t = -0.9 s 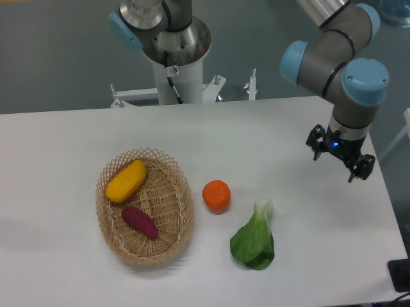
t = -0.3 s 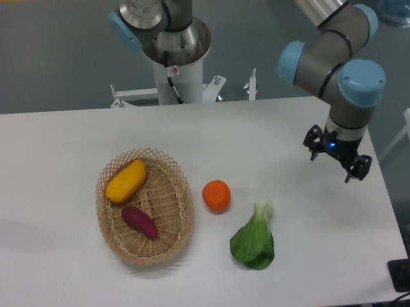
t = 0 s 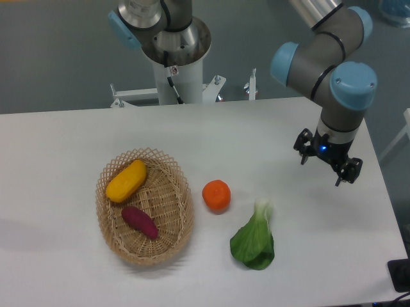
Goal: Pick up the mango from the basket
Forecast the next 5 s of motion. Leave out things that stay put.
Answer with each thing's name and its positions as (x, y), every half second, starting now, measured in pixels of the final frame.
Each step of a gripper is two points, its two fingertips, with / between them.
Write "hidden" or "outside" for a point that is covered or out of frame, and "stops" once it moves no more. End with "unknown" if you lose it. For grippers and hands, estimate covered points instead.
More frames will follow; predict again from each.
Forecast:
yellow mango: (126, 181) (126, 181) (126, 181) (126, 181) (126, 181) (126, 181) (126, 181) (126, 181) (125, 182) (124, 184) (153, 189)
gripper: (337, 182)/(305, 162) (318, 188)/(284, 171) (268, 189)/(237, 170) (216, 198)/(186, 179) (172, 197)/(144, 175) (149, 188)/(122, 169) (146, 184)/(118, 166) (142, 188)/(114, 171) (140, 189)/(114, 172) (130, 185)/(123, 182) (147, 189)/(141, 185)

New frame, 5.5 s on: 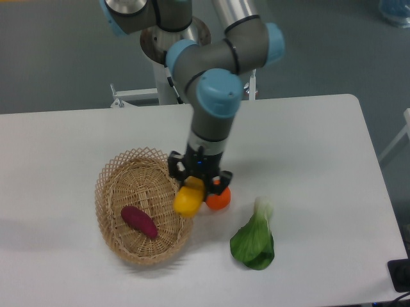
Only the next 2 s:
yellow mango: (191, 195) (257, 184) (299, 167) (323, 169) (330, 171)
gripper: (200, 197)/(193, 194) (263, 186)/(256, 183) (310, 163)/(302, 160) (334, 170)/(325, 166) (339, 172)/(330, 168)

